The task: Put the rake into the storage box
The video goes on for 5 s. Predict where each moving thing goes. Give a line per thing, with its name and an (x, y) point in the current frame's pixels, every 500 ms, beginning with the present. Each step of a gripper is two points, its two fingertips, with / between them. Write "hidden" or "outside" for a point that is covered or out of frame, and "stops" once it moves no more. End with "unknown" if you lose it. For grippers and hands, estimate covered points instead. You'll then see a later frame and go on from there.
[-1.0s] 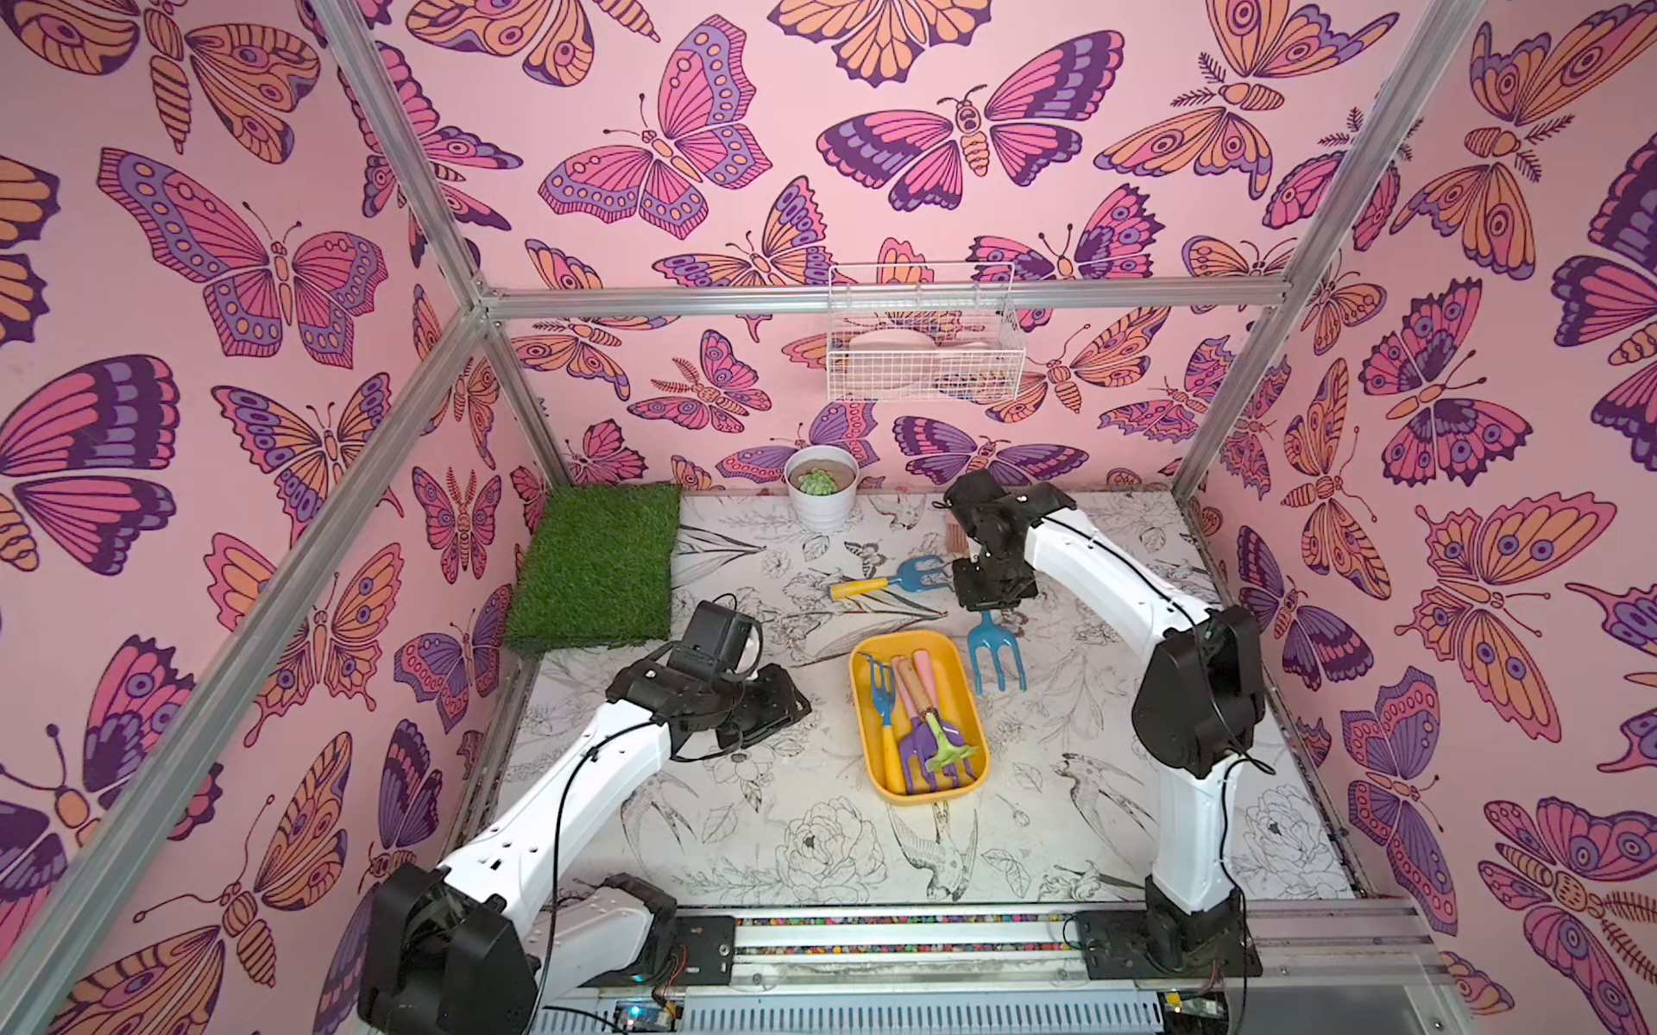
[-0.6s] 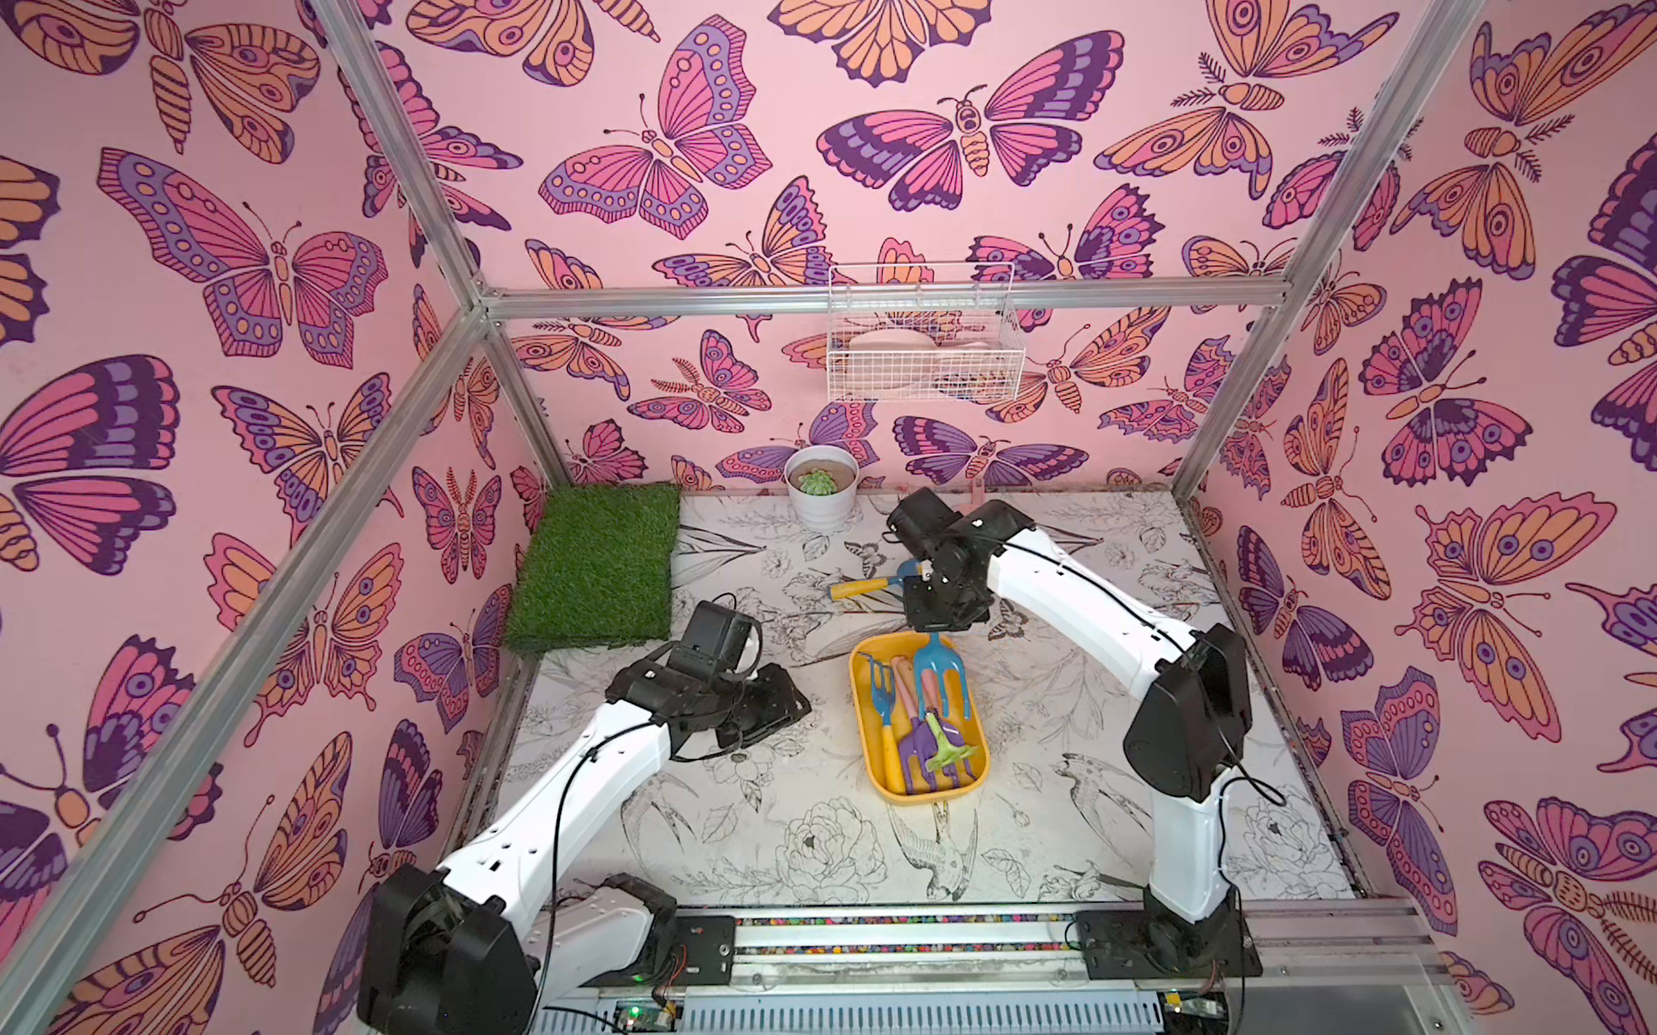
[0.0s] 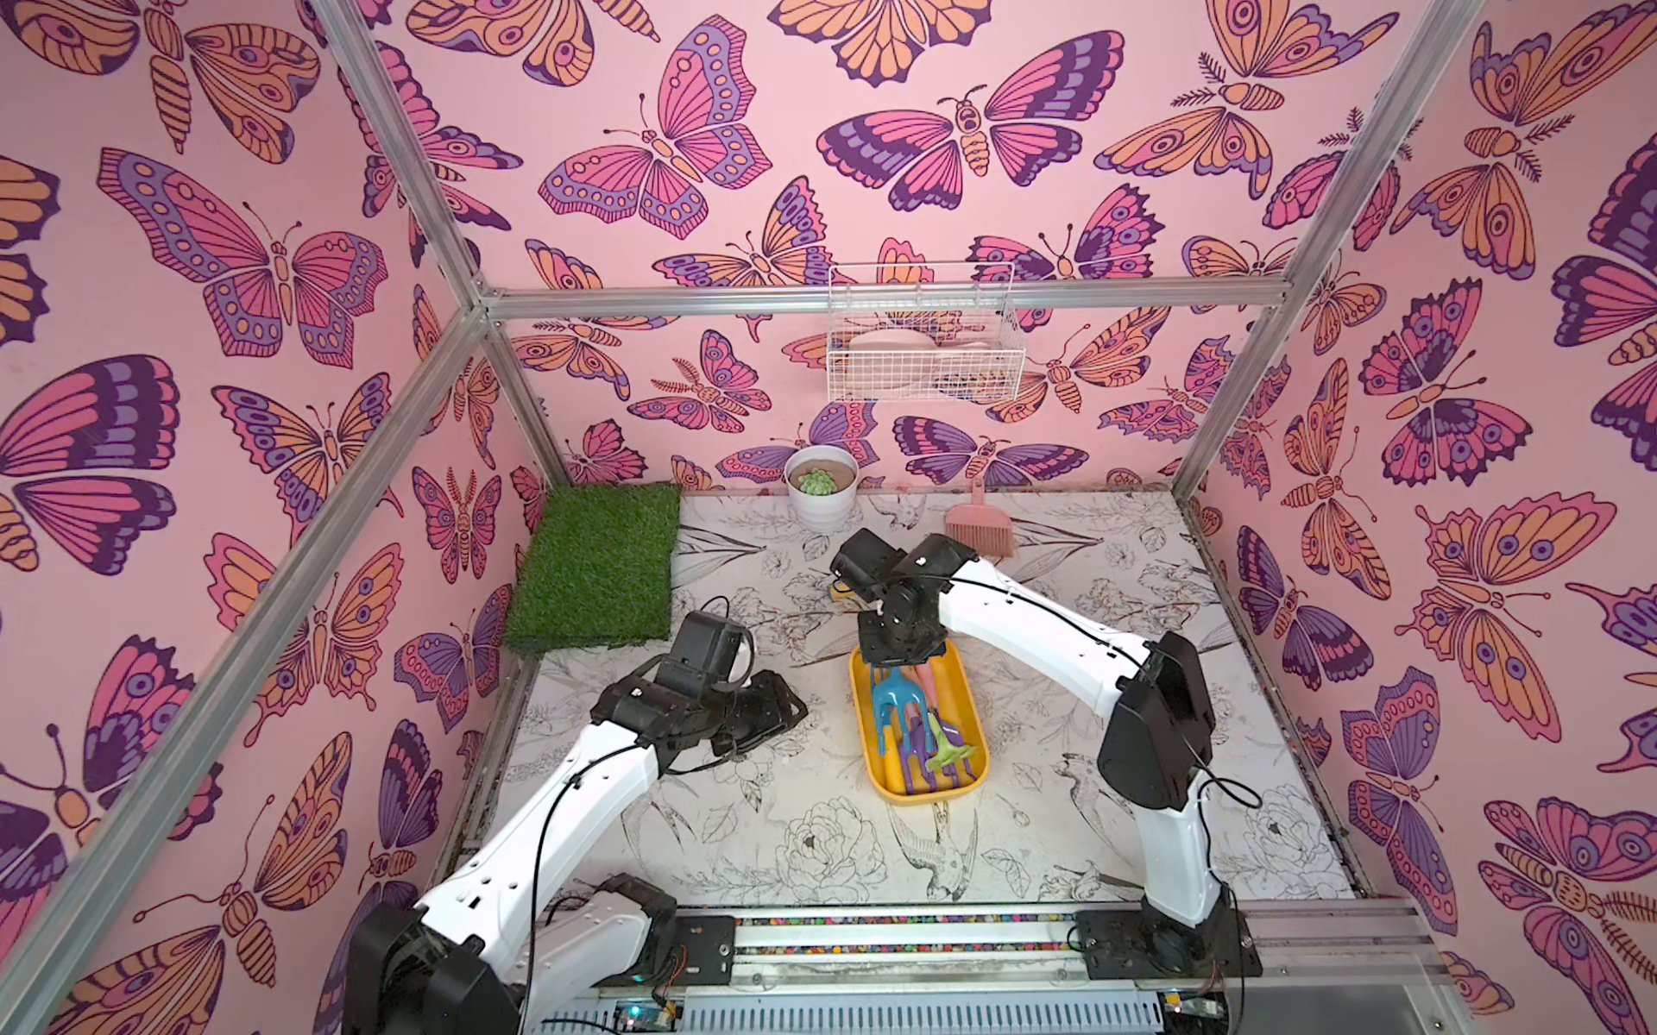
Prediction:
left gripper: (803, 717)/(795, 696) (800, 717)/(793, 698) (804, 708)/(797, 688) (817, 665)/(810, 644) (832, 625)/(826, 602) (850, 604)/(846, 576) (868, 605)/(863, 574) (873, 600)/(867, 575) (872, 599)/(866, 582) (867, 611)/(857, 598) (854, 611)/(841, 603)
right gripper: (886, 657)/(904, 657) (886, 670)/(904, 670) (877, 662)/(907, 661) (913, 636)/(929, 628) (953, 627)/(961, 612) (984, 632)/(990, 611) (998, 634)/(1003, 613) (1007, 633)/(1012, 613) (1004, 629)/(1009, 608) (1002, 631)/(1007, 611) (1020, 639)/(1025, 618)

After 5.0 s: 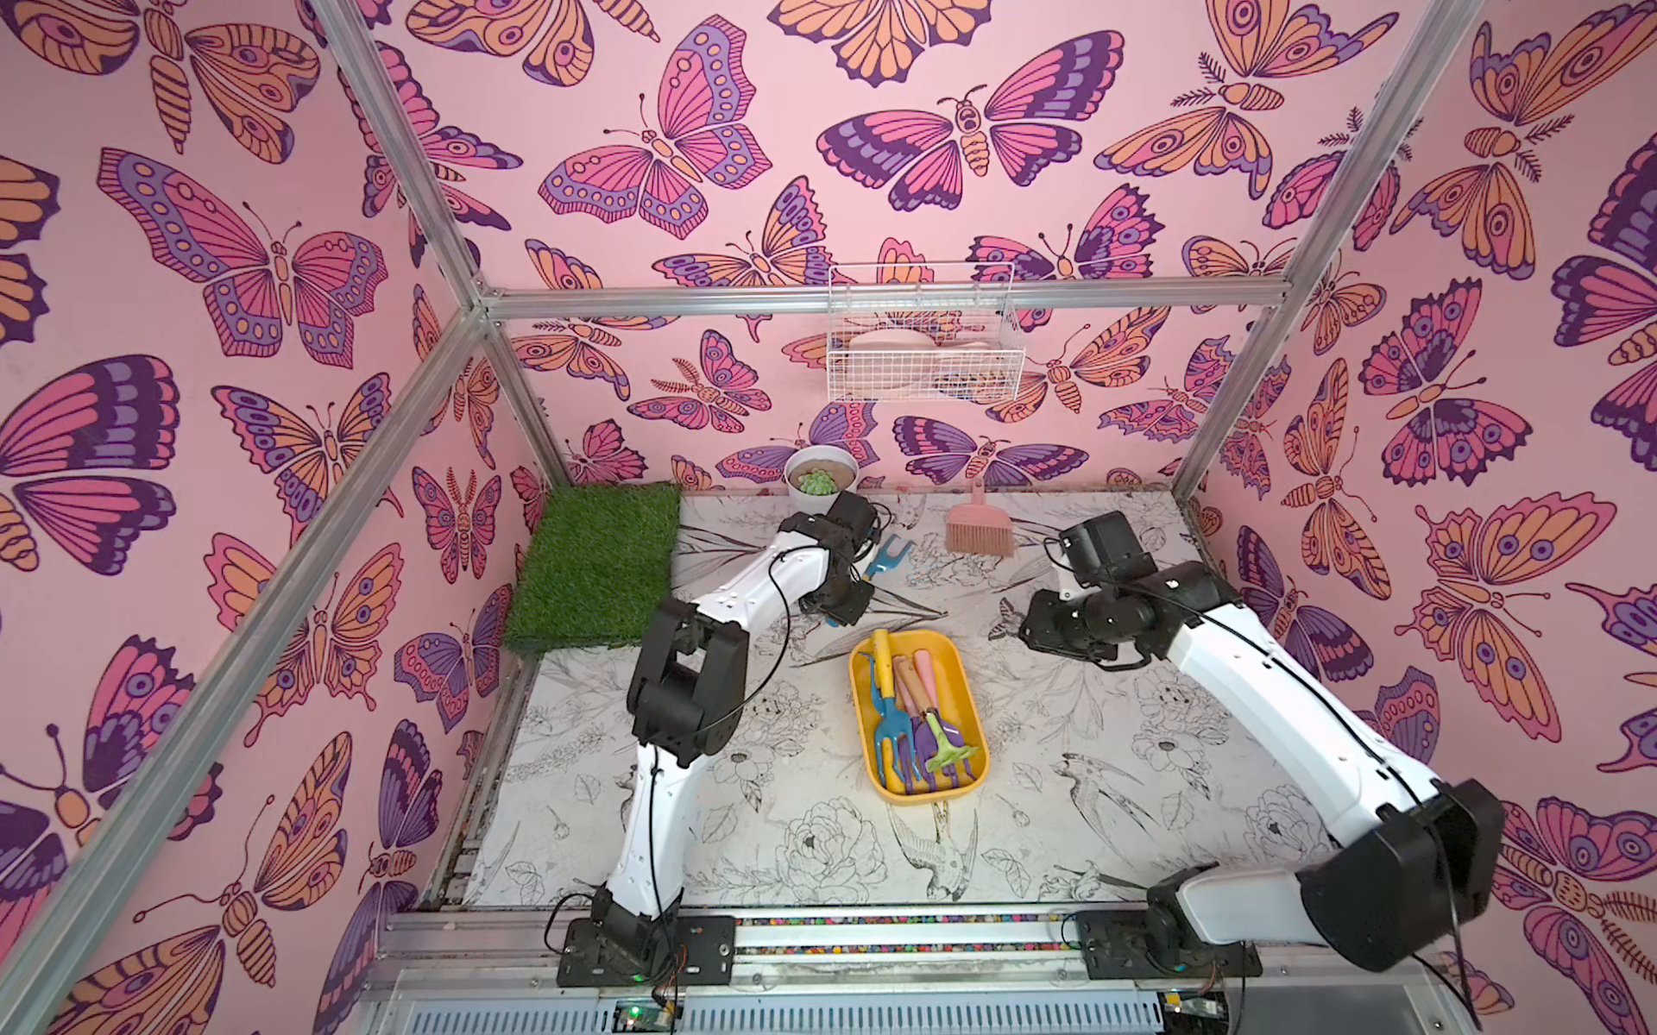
blue rake with yellow handle: (865, 577) (849, 574) (873, 618) hidden (924, 701) (929, 714) stops
left gripper: (854, 611)/(841, 603) (841, 624)/(826, 618) (878, 689)/(862, 686) (931, 739)/(916, 739) (942, 752)/(926, 755) (951, 749)/(931, 753) (967, 728)/(934, 736) (908, 676)/(886, 641) (754, 632)/(711, 646) (692, 638)/(592, 664) (691, 649)/(603, 670)
right gripper: (1020, 639)/(1025, 618) (1041, 644)/(1046, 624) (1043, 681)/(1051, 662) (1053, 715)/(1063, 694) (1076, 741)/(1086, 723) (1078, 751)/(1089, 732) (1082, 760)/(1092, 740) (1099, 724)/(1090, 697) (1081, 676)/(1068, 623) (1081, 665)/(1082, 620) (1093, 675)/(1099, 638)

